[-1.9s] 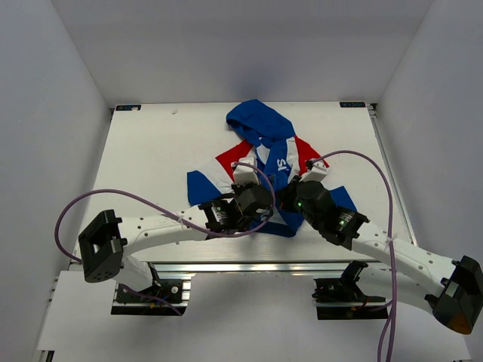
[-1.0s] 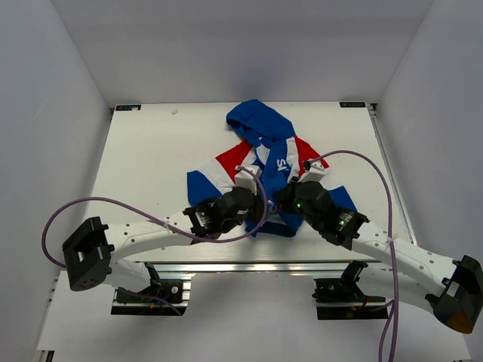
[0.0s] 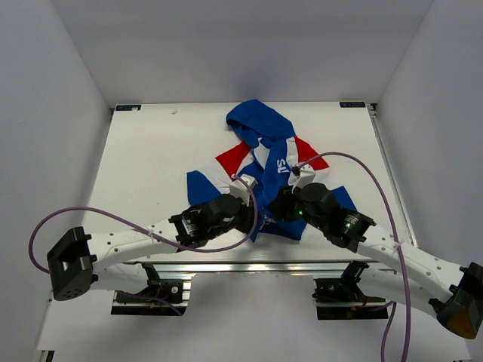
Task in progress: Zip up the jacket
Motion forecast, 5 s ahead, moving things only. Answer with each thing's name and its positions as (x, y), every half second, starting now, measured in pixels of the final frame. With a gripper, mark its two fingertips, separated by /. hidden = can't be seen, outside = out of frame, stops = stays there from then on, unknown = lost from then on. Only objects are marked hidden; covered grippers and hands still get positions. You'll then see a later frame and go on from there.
robot's right gripper: (267, 206)/(276, 203) (262, 217)/(281, 205) (262, 233)/(275, 222) (263, 229)/(268, 224) (264, 226)/(268, 223) (262, 227)/(267, 223) (265, 222)/(267, 221) (260, 224)/(266, 219) (257, 227)/(264, 220) (260, 221)/(260, 221) (263, 219)/(263, 219)

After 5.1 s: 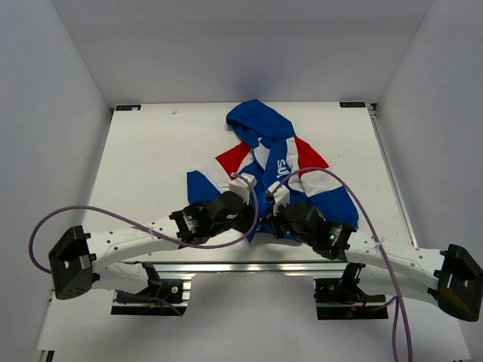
robot's left gripper: (258, 218)/(258, 218) (260, 218)/(260, 218) (259, 219)/(260, 219) (240, 213)/(259, 230) (256, 210)/(267, 235) (264, 213)/(270, 232) (265, 208)/(268, 215) (264, 211)/(264, 211) (263, 214)/(263, 214) (255, 194)/(268, 218) (263, 208)/(263, 208)
robot's right gripper: (264, 218)/(264, 218) (267, 212)/(267, 212) (269, 217)/(269, 217) (272, 220)/(272, 220) (273, 207)/(273, 207) (271, 207)/(271, 207) (270, 207)/(270, 207) (270, 207)/(270, 207) (271, 204)/(271, 204) stops

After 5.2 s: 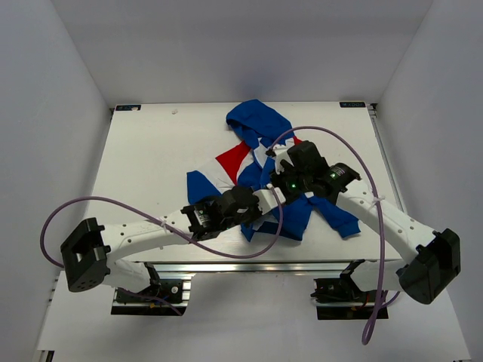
robot's left gripper: (262, 206)/(262, 206) (259, 208)/(259, 208) (253, 205)/(253, 205) (252, 202)/(258, 209) (235, 224)/(253, 236) (236, 244)/(253, 247) (248, 234)/(260, 236) (246, 226)/(255, 225) (251, 226)/(256, 225) (255, 222)/(255, 222) (252, 220)/(252, 220)
robot's right gripper: (268, 201)/(268, 201) (265, 200)/(265, 200) (258, 196)/(258, 196) (264, 196)/(264, 196) (260, 225)/(260, 225) (253, 238)/(253, 238) (255, 232)/(255, 232) (254, 231)/(254, 231) (256, 232)/(256, 232) (256, 229)/(256, 229) (260, 219)/(260, 219)

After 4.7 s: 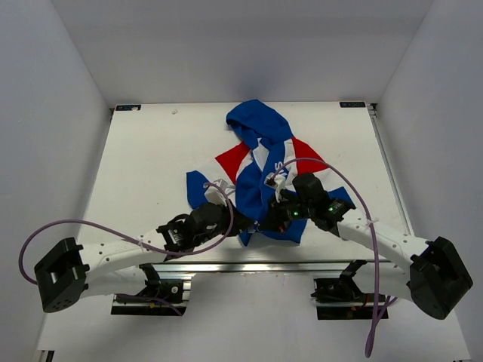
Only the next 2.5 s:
blue, red and white hooded jacket: (272, 177) (272, 177) (272, 176) (274, 184) (291, 152) (292, 151)
robot's left gripper: (253, 221)/(253, 221) (254, 218)/(254, 218) (250, 233)/(250, 233) (239, 246)/(239, 246) (230, 254)/(230, 254) (184, 188)/(207, 178)
robot's right gripper: (259, 227)/(259, 227) (261, 215)/(261, 215) (271, 199)/(271, 199) (287, 143)/(287, 143) (294, 119)/(313, 116) (304, 124)/(327, 125)

